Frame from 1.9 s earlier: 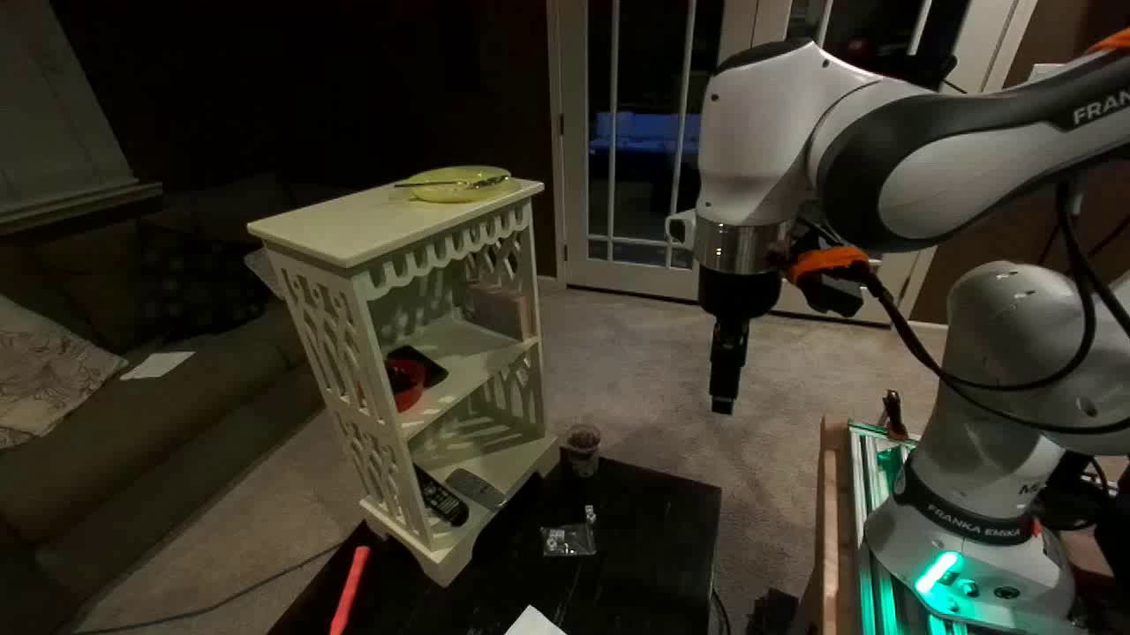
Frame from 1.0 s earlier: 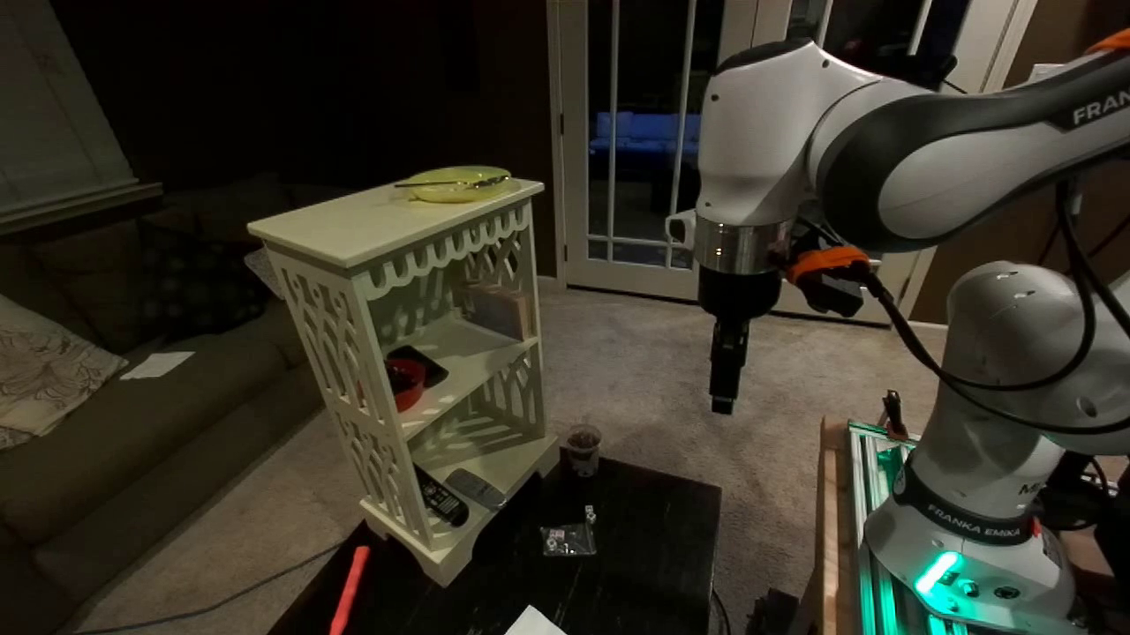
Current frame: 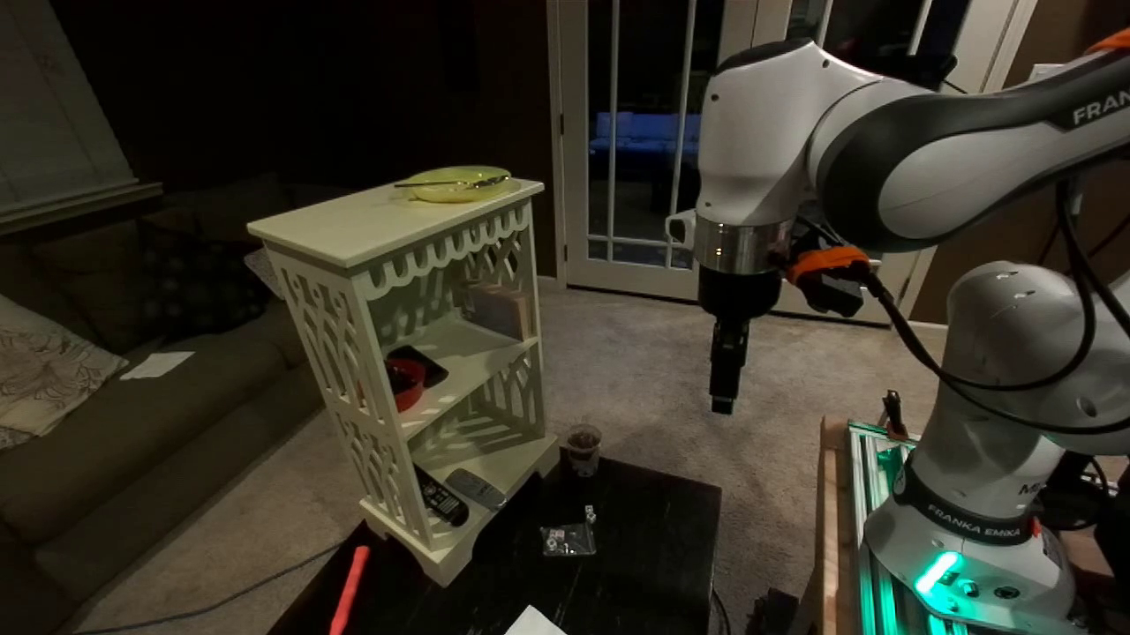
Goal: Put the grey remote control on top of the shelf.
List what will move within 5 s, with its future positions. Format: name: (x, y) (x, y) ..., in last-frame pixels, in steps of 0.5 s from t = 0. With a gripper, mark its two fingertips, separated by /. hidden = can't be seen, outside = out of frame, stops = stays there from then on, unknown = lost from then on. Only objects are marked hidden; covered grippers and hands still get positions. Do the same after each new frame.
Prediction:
gripper: (727, 360)/(719, 405) (718, 356)/(708, 400) (673, 362)/(651, 400) (679, 421)/(652, 460) (680, 431)/(654, 472) (626, 445)/(593, 475) (622, 450)/(593, 481) (611, 453)/(582, 484) (576, 451)/(549, 482) (547, 486)/(516, 513) (535, 480)/(503, 504)

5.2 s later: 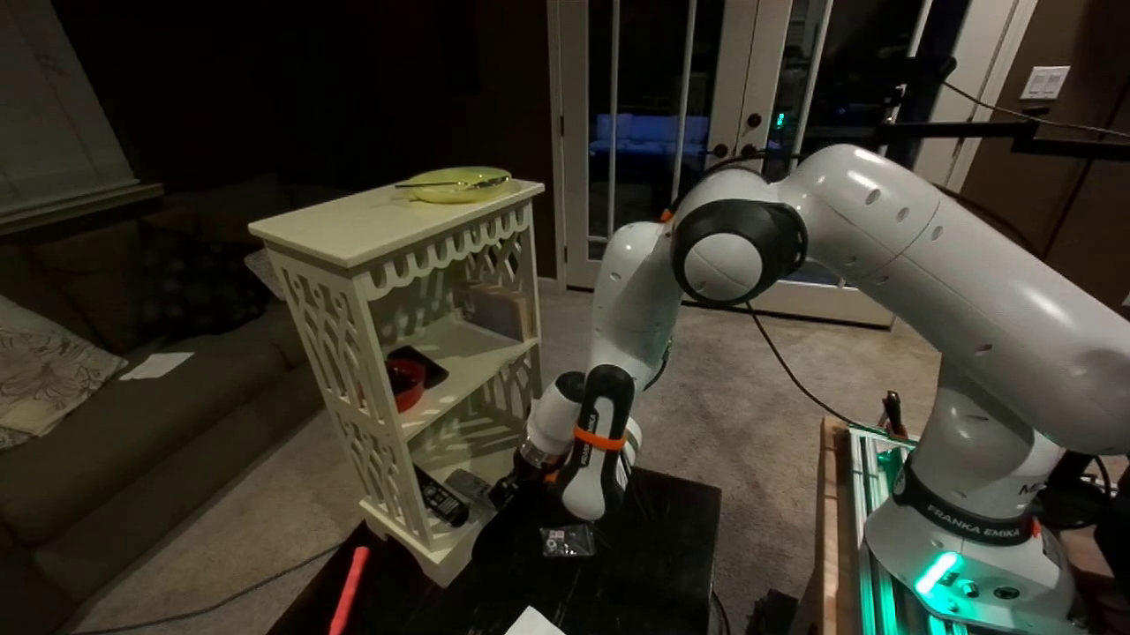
grey remote control: (477, 490) (477, 490) (477, 490) (477, 490) (477, 490) (472, 494) (467, 482) (485, 487) (510, 499) (532, 506) (520, 450)
gripper: (528, 479)/(498, 503) (517, 478)/(490, 503) (509, 474)/(482, 498) (505, 480)/(479, 505) (496, 484)/(481, 500) (491, 489)/(478, 502) (480, 482)/(466, 494) (502, 483)/(488, 496) (526, 508)/(511, 523) (559, 504)/(545, 519) (564, 452)/(549, 466)

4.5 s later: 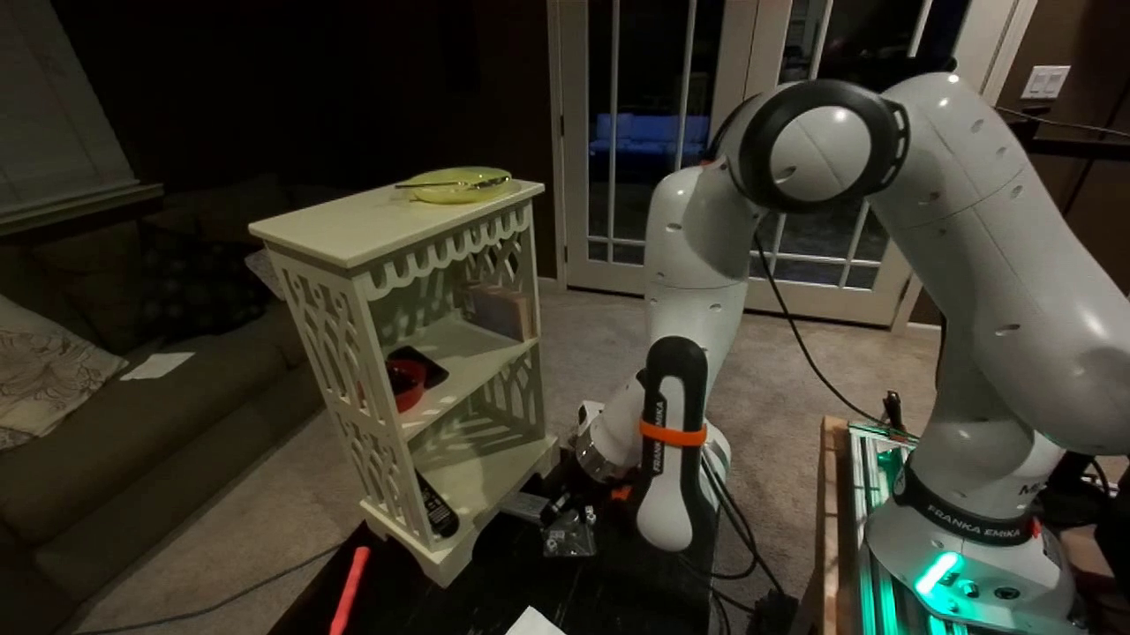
grey remote control: (533, 510) (521, 453) (508, 397) (467, 351) (434, 305) (430, 260) (416, 194) (397, 132) (330, 126) (331, 156) (340, 170)
gripper: (558, 507)/(543, 522) (566, 455)/(551, 470) (535, 398)/(516, 408) (500, 363)/(479, 370) (469, 296)/(448, 294) (466, 292)/(445, 288) (404, 186)/(379, 182) (434, 135)/(413, 139) (373, 128)/(350, 137) (368, 149)/(342, 163) (370, 160)/(342, 171)

